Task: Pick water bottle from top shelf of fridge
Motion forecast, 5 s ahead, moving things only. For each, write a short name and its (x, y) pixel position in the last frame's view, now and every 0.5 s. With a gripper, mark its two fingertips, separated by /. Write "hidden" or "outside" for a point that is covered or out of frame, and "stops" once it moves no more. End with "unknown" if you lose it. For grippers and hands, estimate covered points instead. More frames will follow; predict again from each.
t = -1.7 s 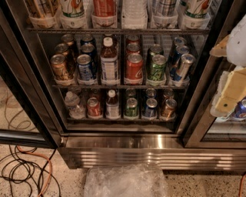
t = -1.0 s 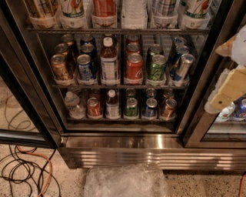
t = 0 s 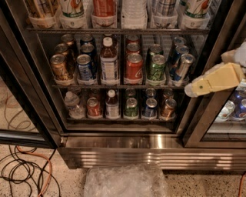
robot gripper with yellow fingers: (187, 91)/(222, 56) (174, 90)/(213, 56) (158, 96)/(200, 63) (145, 99)/(191, 68) (138, 89)/(192, 67) (132, 79)/(188, 63) (127, 65)/(184, 53) (126, 50)/(186, 40) (122, 43)/(183, 29) (153, 30)/(220, 8) (160, 22)/(229, 1)

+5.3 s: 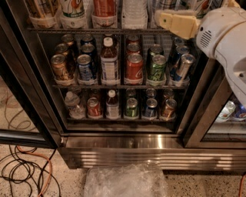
robot gripper with yellow fingers: (156, 17)/(225, 0) (145, 2)/(208, 0) (143, 0)/(204, 0) (143, 0)/(202, 0) (141, 0)/(197, 0) (138, 0)/(192, 0) (137, 0)/(190, 0) (125, 0)/(179, 0) (112, 0)/(167, 0) (113, 0)/(168, 0) (114, 0)/(170, 0)

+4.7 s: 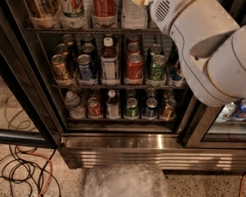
robot gripper with yellow fingers: (113, 0)/(168, 0) (115, 0)/(170, 0) (119, 10)/(174, 0) (124, 24)/(179, 0) (123, 30)/(176, 3) (120, 32)/(168, 7) (116, 34)/(161, 11) (117, 27)/(168, 6) (120, 25)/(171, 5) (114, 22)/(156, 4) (108, 22)/(151, 3)

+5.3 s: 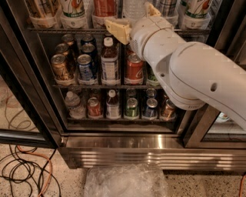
clear plastic water bottle: (135, 6) (131, 5) (130, 5) (130, 5) (130, 5) (130, 5) (130, 5) (129, 5) (129, 4) stops
robot gripper with yellow fingers: (106, 22)/(147, 3) (104, 13)/(144, 0) (103, 12)/(142, 0) (101, 11)/(142, 0) (102, 8)/(141, 0) (101, 7)/(140, 0) (101, 7)/(140, 0) (106, 4)/(138, 0) (116, 0)/(137, 0) (117, 0)/(138, 0) (118, 0)/(140, 0)

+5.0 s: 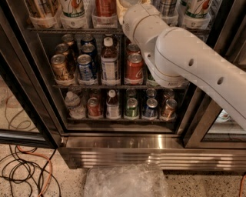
clear plastic water bottle: (131, 3) (135, 2) (137, 1) (137, 1) (137, 0) (137, 0) (140, 0) (147, 2) (155, 7) (158, 13) (161, 17)
robot gripper with yellow fingers: (118, 0)/(140, 0) (121, 0)/(143, 0) (123, 0)/(145, 0) (123, 0)/(145, 0) (124, 0)/(146, 0) (126, 0)/(147, 0) (128, 0)/(150, 0) (134, 1)/(156, 0) (140, 5)/(165, 1) (143, 10)/(170, 7) (145, 16)/(173, 13)

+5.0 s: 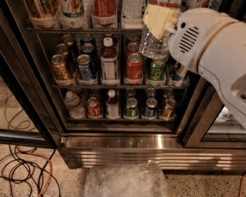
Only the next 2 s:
clear plastic water bottle: (161, 17) (160, 21) (153, 37) (142, 59) (130, 80)
robot gripper with yellow fingers: (145, 16)/(173, 13) (144, 20)/(173, 17) (136, 37)/(165, 34) (125, 60)/(152, 56) (115, 83)/(140, 78)

